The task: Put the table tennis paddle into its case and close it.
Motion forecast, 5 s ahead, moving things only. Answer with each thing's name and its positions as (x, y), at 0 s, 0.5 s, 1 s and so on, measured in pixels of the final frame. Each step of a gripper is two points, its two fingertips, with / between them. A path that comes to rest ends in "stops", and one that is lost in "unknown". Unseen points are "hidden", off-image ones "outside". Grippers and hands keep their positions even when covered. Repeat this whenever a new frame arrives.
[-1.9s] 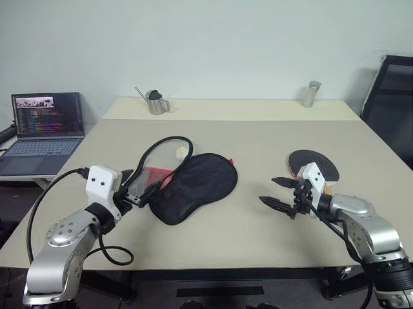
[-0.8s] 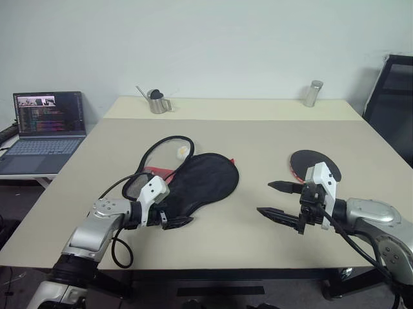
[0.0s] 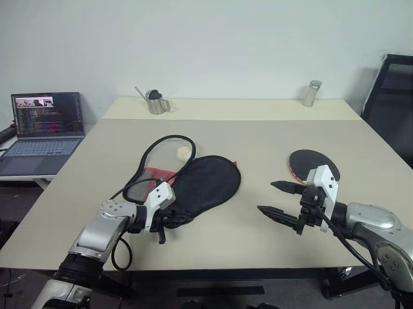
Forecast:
black and red paddle case: (183, 180) (189, 179) (188, 179) (188, 179) (189, 179) (200, 177) (220, 166) (225, 168) (222, 169) stops
white plush zipper charm: (185, 154) (189, 153) (188, 153) (188, 153) (189, 153) (195, 154) (197, 153) (199, 155) (196, 155) stops
left gripper: (191, 215)/(194, 219) (220, 198)/(223, 201) (208, 200)/(217, 211) (196, 203)/(211, 221) (196, 208)/(207, 224) (208, 208)/(211, 212) (241, 190)/(244, 194) (254, 185)/(259, 190) (241, 176)/(254, 187) (205, 169)/(221, 185) (185, 170)/(198, 190)
right gripper: (270, 183)/(257, 206) (279, 178)/(264, 200) (280, 180)/(265, 201) (281, 182)/(266, 203) (281, 182)/(265, 203) (282, 182)/(266, 202) (285, 179)/(269, 200) (288, 178)/(272, 199) (286, 174)/(269, 194) (275, 170)/(256, 182) (258, 185)/(241, 190)

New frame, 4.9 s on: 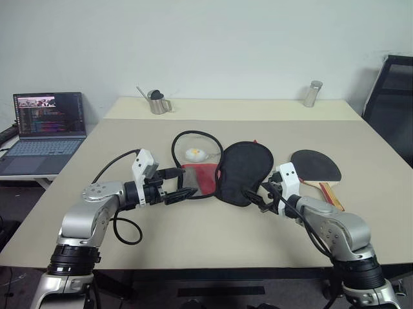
black and red paddle case: (222, 169) (220, 168) (221, 169) (230, 170) stops
table tennis paddle: (318, 174) (315, 174) (314, 173) (314, 173) (314, 173) (314, 173) (313, 173) (312, 172) (314, 167) (277, 161) (257, 159)
white plush zipper charm: (196, 155) (193, 155) (193, 156) (199, 155) stops
left gripper: (185, 171)/(198, 190) (185, 170)/(196, 190) (191, 172)/(201, 194) (204, 176)/(212, 199) (211, 177)/(219, 201) (212, 180)/(218, 205) (222, 165)/(228, 191) (222, 164)/(228, 191) (216, 169)/(222, 195) (211, 170)/(219, 196) (209, 171)/(217, 196)
right gripper: (261, 184)/(242, 190) (248, 188)/(238, 192) (252, 191)/(247, 194) (269, 189)/(265, 192) (284, 178)/(271, 184) (320, 164)/(303, 175) (327, 177)/(309, 186) (325, 182)/(311, 188) (324, 181)/(315, 184) (288, 176)/(279, 179) (267, 174)/(258, 177)

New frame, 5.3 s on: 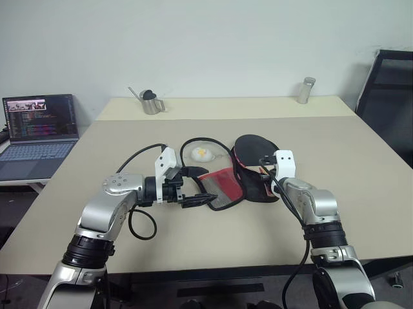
black and red paddle case: (232, 172) (232, 172) (232, 172) (233, 172) (242, 169) (260, 164) (258, 167) (257, 167) (255, 167) (252, 167) (236, 173)
table tennis paddle: (258, 160) (257, 163) (257, 163) (258, 163) (260, 164) (262, 164) (258, 163) (257, 163) (255, 163) (252, 162) (236, 170)
white plush zipper charm: (202, 154) (202, 154) (202, 154) (203, 154) (205, 154) hidden hidden hidden (201, 154) (198, 154) (191, 155)
left gripper: (209, 171)/(217, 196) (209, 171)/(217, 196) (192, 176)/(203, 198) (182, 175)/(195, 194) (204, 166)/(217, 184) (243, 148)/(255, 169) (234, 141)/(246, 162) (215, 144)/(227, 164) (204, 146)/(215, 167) (200, 146)/(212, 168) (195, 170)/(203, 195)
right gripper: (268, 175)/(259, 178) (266, 167)/(248, 173) (265, 154)/(246, 168) (271, 156)/(256, 176) (279, 159)/(265, 182) (304, 162)/(286, 184) (302, 164)/(283, 178) (292, 163)/(274, 173) (284, 166)/(266, 174) (267, 172)/(259, 174) (248, 179)/(243, 182)

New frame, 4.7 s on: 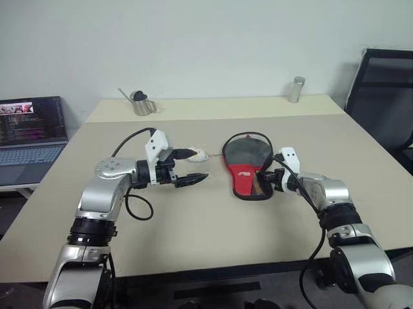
black and red paddle case: (248, 166) (227, 178) (224, 192) (221, 206) (220, 213) (221, 213) (221, 214) stops
table tennis paddle: (249, 162) (228, 175) (225, 187) (222, 199) (221, 205) (221, 206) (222, 206) stops
white plush zipper charm: (197, 154) (187, 155) (189, 160) (190, 164) (189, 167) (188, 166) (189, 166) (191, 165) (194, 165) (196, 162) (199, 157)
left gripper: (197, 153)/(208, 174) (194, 182)/(200, 208) (191, 191)/(196, 219) (189, 200)/(191, 229) (187, 201)/(190, 230) (184, 194)/(191, 220) (182, 180)/(192, 200) (188, 172)/(199, 187) (195, 164)/(206, 174) (198, 161)/(208, 168) (200, 157)/(207, 162)
right gripper: (263, 172)/(257, 174) (239, 184)/(234, 187) (237, 198)/(233, 201) (236, 211)/(232, 214) (238, 210)/(231, 216) (245, 192)/(230, 205) (242, 181)/(224, 198) (233, 183)/(216, 201) (225, 186)/(208, 205) stops

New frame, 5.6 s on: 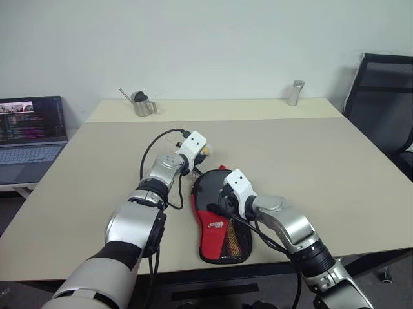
white plush zipper charm: (203, 152) hidden hidden hidden hidden hidden hidden (243, 159) (242, 160) stops
left gripper: (203, 151)/(207, 156) (208, 152)/(211, 157) (222, 159)/(225, 163) (230, 161)/(232, 165) (235, 161)/(237, 165) (239, 162)/(242, 166) (243, 161)/(246, 167) (235, 155)/(240, 170) (211, 155)/(221, 173) (197, 159)/(209, 179) (202, 169)/(212, 191)
right gripper: (222, 189)/(206, 206) (221, 190)/(206, 207) (219, 191)/(203, 207) (217, 193)/(201, 210) (214, 196)/(199, 213) (215, 196)/(200, 214) (216, 197)/(200, 215) (218, 196)/(202, 214) (228, 190)/(213, 209) (238, 181)/(223, 199) (243, 158)/(227, 166)

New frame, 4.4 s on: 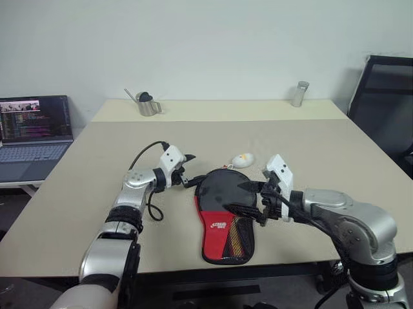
black and red paddle case: (226, 216) (225, 216) (224, 216) (222, 216) (223, 216) (224, 217) (228, 217) (231, 218) (235, 218) stops
table tennis paddle: (227, 208) (226, 208) (225, 208) (223, 208) (224, 208) (225, 209) (229, 210) (232, 210) (236, 211) stops
white plush zipper charm: (242, 161) (240, 161) (239, 161) (235, 161) (238, 161) (244, 161) (257, 179) (269, 201) (281, 224) (284, 292) (276, 296)
left gripper: (196, 156)/(208, 176) (201, 167)/(211, 189) (202, 175)/(212, 198) (196, 177)/(206, 201) (207, 181)/(215, 205) (222, 185)/(228, 210) (228, 186)/(234, 211) (231, 186)/(238, 211) (235, 187)/(242, 211) (238, 187)/(245, 212) (238, 187)/(245, 212)
right gripper: (237, 185)/(223, 206) (242, 163)/(227, 173) (243, 150)/(229, 153) (238, 158)/(230, 161) (240, 159)/(234, 163) (245, 159)/(239, 163) (259, 178)/(253, 183) (273, 200)/(267, 204) (286, 221)/(281, 226) (289, 291)/(283, 299) (290, 300)/(283, 307)

